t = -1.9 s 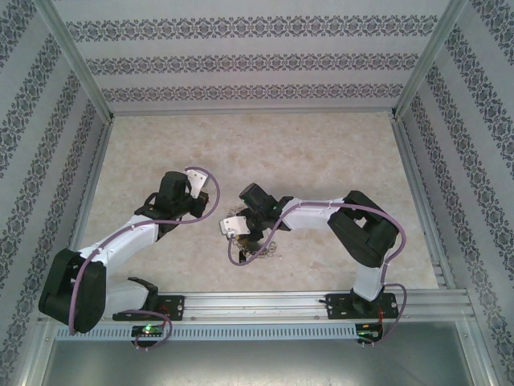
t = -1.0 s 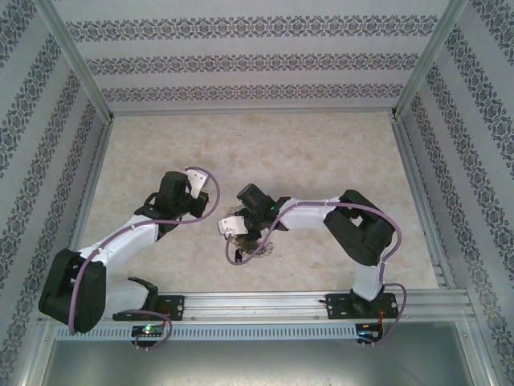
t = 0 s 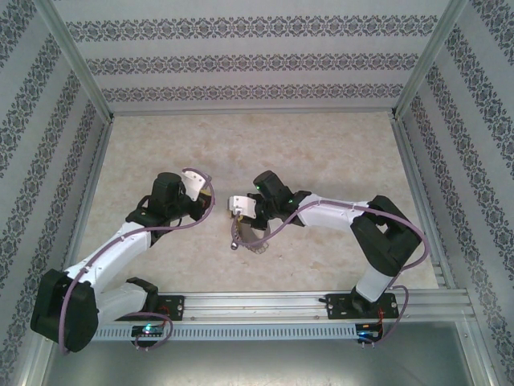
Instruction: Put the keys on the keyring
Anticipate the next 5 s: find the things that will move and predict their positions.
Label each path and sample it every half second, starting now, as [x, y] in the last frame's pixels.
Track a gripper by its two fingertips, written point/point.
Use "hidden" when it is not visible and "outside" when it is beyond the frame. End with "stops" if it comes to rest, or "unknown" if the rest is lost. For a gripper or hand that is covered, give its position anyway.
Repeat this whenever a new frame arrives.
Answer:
metal keyring plate with rings: [251, 228] [256, 230] [260, 231] [263, 230] [264, 230] [265, 231] stops
key with yellow tag: [206, 192] [231, 215] [237, 225] [237, 225] [238, 225] [241, 226] hidden hidden hidden [236, 227] [234, 228]
key with black tag: [234, 243] [236, 244] [241, 245] [243, 244] stops
robot's left gripper: [211, 196]/[211, 196] [231, 210]/[231, 210] [240, 214]/[241, 214] [239, 216]/[239, 216] [241, 220]/[241, 220] [243, 222]/[243, 223] [244, 225]/[244, 226] [243, 225]/[243, 226] [224, 224]/[224, 224] [218, 214]/[218, 214] [218, 213]/[218, 214]
robot's right gripper: [239, 217]/[239, 217] [243, 222]/[243, 222] [247, 226]/[247, 226] [249, 224]/[249, 224] [248, 224]/[248, 224] [250, 225]/[250, 225] [250, 225]/[250, 225] [251, 225]/[251, 225] [253, 223]/[252, 218] [258, 234]/[255, 228] [253, 238]/[251, 232]

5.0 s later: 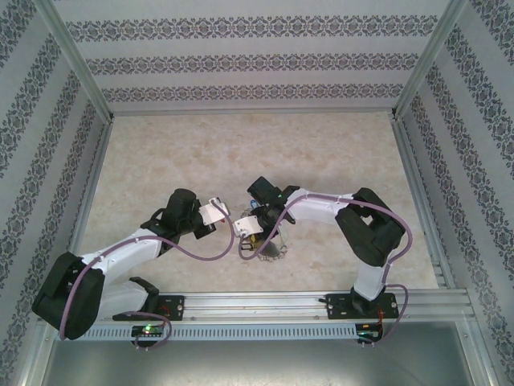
robot's left gripper: [218, 213]/[218, 214] [218, 213]/[218, 214] [222, 209]/[222, 209] [233, 219]/[233, 219] [242, 226]/[242, 226] [238, 229]/[238, 230] [236, 217]/[236, 217] [227, 204]/[227, 204] [206, 190]/[206, 190] [205, 201]/[206, 201] [203, 196]/[214, 203]
robot's right gripper: [253, 238]/[251, 232] [251, 237]/[251, 237] [250, 231]/[250, 231] [251, 230]/[251, 230] [253, 234]/[253, 234] [252, 235]/[252, 235] [251, 234]/[251, 234] [253, 226]/[253, 226] stops

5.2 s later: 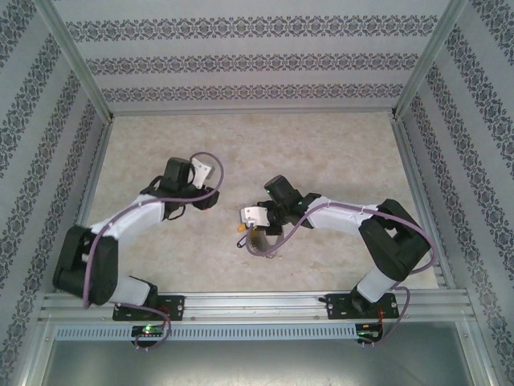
key with black tag: [243, 241] [249, 234] [251, 231] [252, 232] hidden hidden hidden hidden hidden hidden hidden
robot's left gripper: [204, 189]/[216, 195] [245, 207]/[248, 216] [255, 209]/[255, 219] [254, 215]/[254, 222] [256, 217]/[256, 220] [257, 219]/[257, 220] [259, 214]/[259, 215] [260, 213]/[260, 213] [261, 212]/[261, 212] [260, 205]/[261, 214] [229, 179]/[239, 192]
robot's right gripper: [253, 225]/[253, 225] [258, 218]/[258, 218] [259, 217]/[259, 217] [258, 218]/[258, 218] [259, 219]/[259, 219] [261, 222]/[261, 219] [263, 220]/[263, 215] [263, 219]/[263, 213] [262, 216]/[262, 211] [262, 213]/[262, 213] [267, 213]/[267, 213]

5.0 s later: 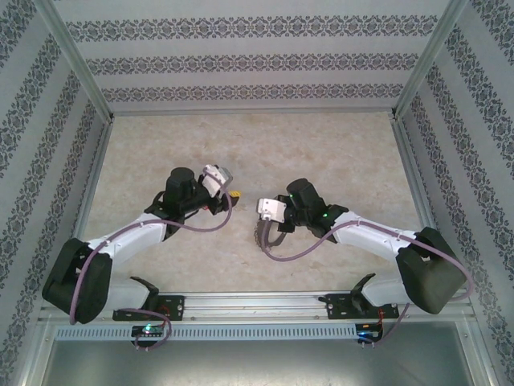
key with red tag: [207, 202] [207, 202] [207, 202] [208, 202] [217, 202] [239, 215] hidden hidden hidden hidden hidden
robot's left gripper: [230, 180]/[239, 193] [201, 183]/[213, 184] [201, 195]/[212, 195] [209, 198]/[212, 198] [217, 197]/[217, 197] [246, 214]/[246, 215] [253, 217]/[252, 217] [256, 220]/[256, 221] [256, 224]/[256, 224] stops
robot's right gripper: [267, 213]/[267, 213] [265, 214]/[265, 214] [266, 212]/[266, 212] [266, 213]/[266, 213] [265, 214]/[265, 214] [260, 219]/[260, 219] [258, 226]/[258, 226] [258, 227]/[258, 227] stops

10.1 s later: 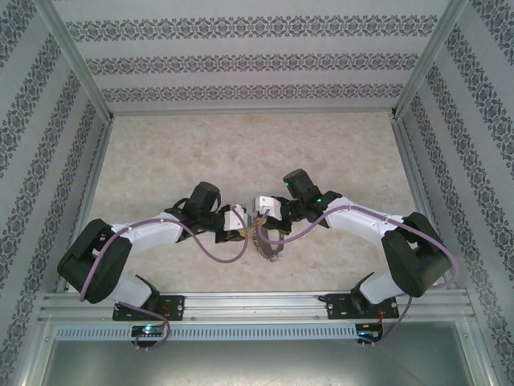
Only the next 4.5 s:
robot's left gripper: [250, 226]/[250, 234] [242, 225]/[244, 235] [205, 183]/[231, 199] [240, 224]/[247, 236] [248, 225]/[252, 232] [251, 225]/[255, 232] [254, 224]/[255, 228] [253, 225]/[256, 231] [256, 223]/[257, 226] [257, 225]/[258, 225]

